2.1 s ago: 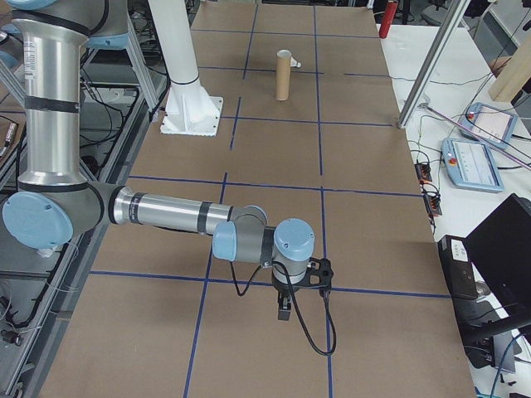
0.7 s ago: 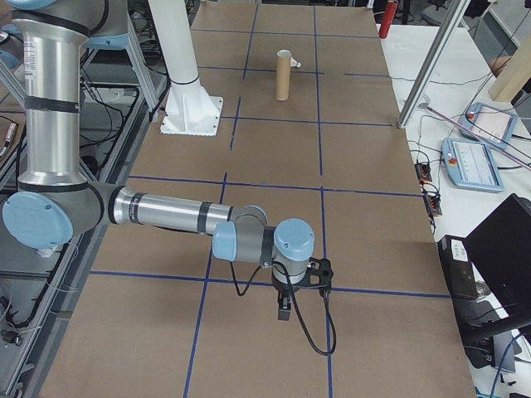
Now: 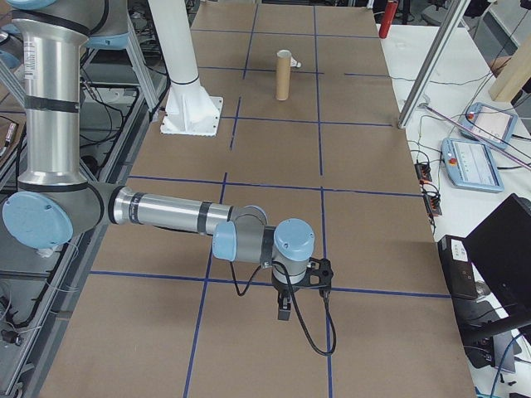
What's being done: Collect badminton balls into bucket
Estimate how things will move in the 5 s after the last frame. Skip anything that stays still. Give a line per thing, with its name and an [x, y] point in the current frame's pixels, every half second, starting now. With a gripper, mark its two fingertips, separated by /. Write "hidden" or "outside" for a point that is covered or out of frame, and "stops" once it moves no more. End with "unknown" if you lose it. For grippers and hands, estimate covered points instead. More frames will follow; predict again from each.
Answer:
right gripper: outside outside outside [275, 39]/[285, 36] [280, 49]/[292, 44] [282, 54]/[296, 49] [284, 57]/[300, 53] [287, 61]/[302, 57] [292, 61]/[298, 59] [292, 60]/[297, 57] [291, 54]/[296, 52]

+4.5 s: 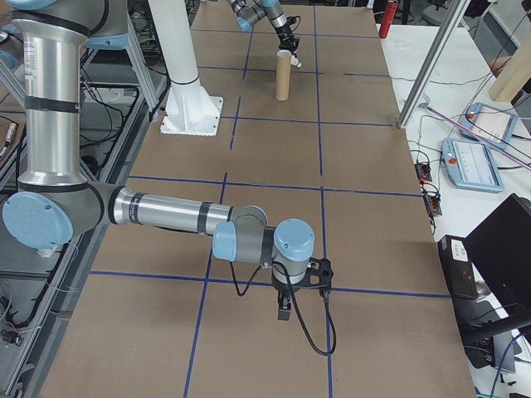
white shuttlecock: [294, 61] [293, 55] [293, 50] [293, 41] [292, 33] [285, 28] [286, 33] [286, 38] [286, 46] [284, 54] [284, 57]
right gripper: [292, 60]/[297, 57] [291, 54]/[296, 52] [291, 47]/[295, 47] [293, 39]/[296, 39] [294, 31]/[296, 32] [288, 24]/[289, 28] [289, 30]/[289, 34] [289, 36]/[290, 40] [290, 41]/[291, 45] [291, 46]/[291, 50] outside

